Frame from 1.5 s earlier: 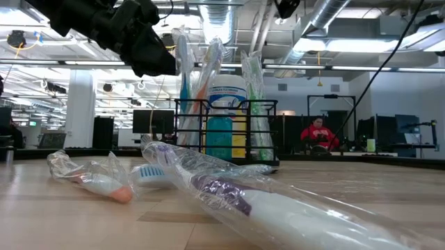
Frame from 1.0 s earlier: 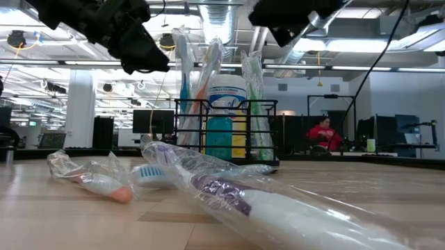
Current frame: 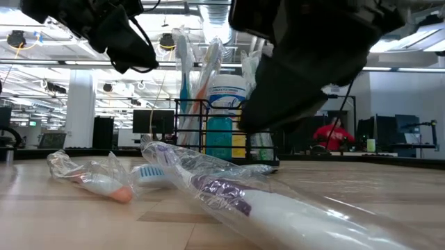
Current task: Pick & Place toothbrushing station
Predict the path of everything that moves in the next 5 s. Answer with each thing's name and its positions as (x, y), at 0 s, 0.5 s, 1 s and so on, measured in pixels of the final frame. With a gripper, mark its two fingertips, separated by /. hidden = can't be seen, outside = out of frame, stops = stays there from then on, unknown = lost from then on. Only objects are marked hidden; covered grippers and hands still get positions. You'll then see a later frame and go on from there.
wrapped purple and white toothbrush: (256, 201) (256, 201) (256, 201) (251, 201) (246, 201) (221, 191) (223, 134) (237, 67) (266, 34) (306, 23) (346, 13)
wrapped orange and white toothbrush: (92, 178) (92, 178) (92, 178) (89, 179) (87, 179) (37, 192) (25, 191) stops
robot's right gripper: (248, 119)/(244, 129) (227, 97)/(223, 114) (220, 96)/(218, 130) (196, 157)/(199, 182) (169, 175)/(176, 194) (171, 184)/(171, 184) (178, 132)/(178, 132) (206, 51)/(206, 51) (221, 10)/(221, 10) outside (311, 0)/(311, 0)

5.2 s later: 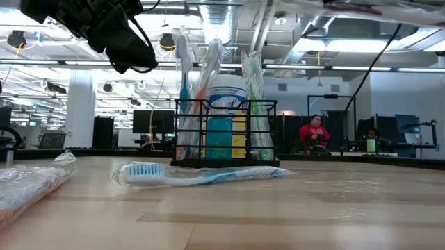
wrapped purple and white toothbrush: (362, 8) (330, 6) (298, 3) (271, 4) (265, 14) (259, 25) (251, 39) (242, 58) (249, 75) (252, 81) (258, 89)
robot's right gripper: outside outside outside outside (258, 10)/(258, 10) (251, 15)/(251, 15) (247, 15)/(247, 15) (233, 37)/(233, 37) (242, 57)/(242, 57) (243, 55)/(243, 55) (266, 57)/(266, 57)

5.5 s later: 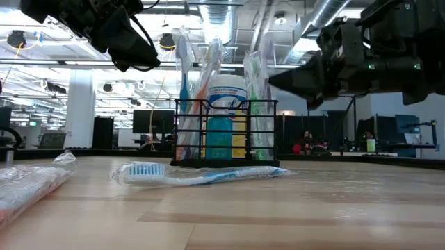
robot's right gripper: (268, 80)/(268, 80) (270, 80)/(270, 80) (271, 79)/(270, 82) (274, 43)/(271, 53) (289, 11)/(284, 20) (268, 18)/(263, 26) (227, 59)/(224, 64) (202, 77)/(201, 83) (197, 76)/(198, 83) (183, 112)/(184, 116) (182, 128)/(183, 130)

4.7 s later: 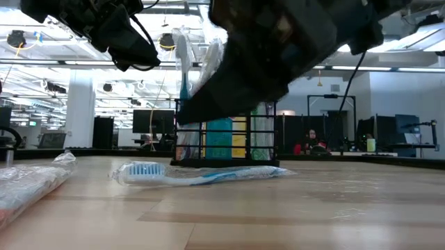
wrapped blue and white toothbrush: (202, 175) (202, 175) (202, 175) (201, 176) (209, 176) (220, 176) (223, 120) (226, 64) (219, 17) (205, 0) (197, 0)
robot's left gripper: (159, 63)/(156, 56) (159, 63)/(156, 56) (159, 63)/(157, 56) (159, 63)/(157, 56) (159, 63)/(156, 56) (159, 63)/(157, 56) (159, 63)/(157, 57) (159, 63)/(156, 57) (161, 59)/(158, 53) (172, 23)/(168, 15) outside
robot's right gripper: (175, 117)/(177, 120) (181, 126)/(182, 129) (178, 121)/(179, 126) (155, 164)/(159, 161) (177, 184)/(177, 179) (179, 183)/(179, 182) (166, 83)/(166, 83) (192, 39)/(192, 39) outside outside outside

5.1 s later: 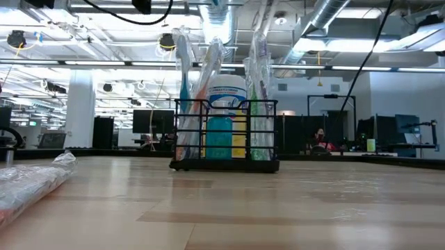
wrapped blue and white toothbrush: (196, 0) hidden hidden hidden hidden hidden (184, 2) (186, 13) (193, 39) (193, 59) (185, 71)
robot's left gripper: outside outside outside outside outside outside outside (189, 4)/(189, 3) (200, 35)/(200, 34) (200, 47)/(200, 46) (190, 57)/(190, 56)

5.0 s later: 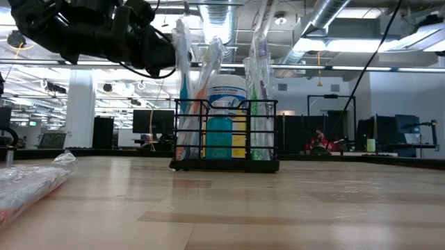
wrapped blue and white toothbrush: (185, 71) (189, 89) (189, 92) (188, 101) stops
robot's left gripper: (190, 57)/(190, 56) (196, 82)/(195, 82) (196, 86)/(195, 84) (193, 95)/(192, 93) (170, 88)/(166, 82) (133, 108)/(122, 99) (98, 136)/(79, 128) (78, 153)/(55, 146) (87, 147)/(65, 140) (84, 150)/(60, 145) (91, 173)/(67, 171)

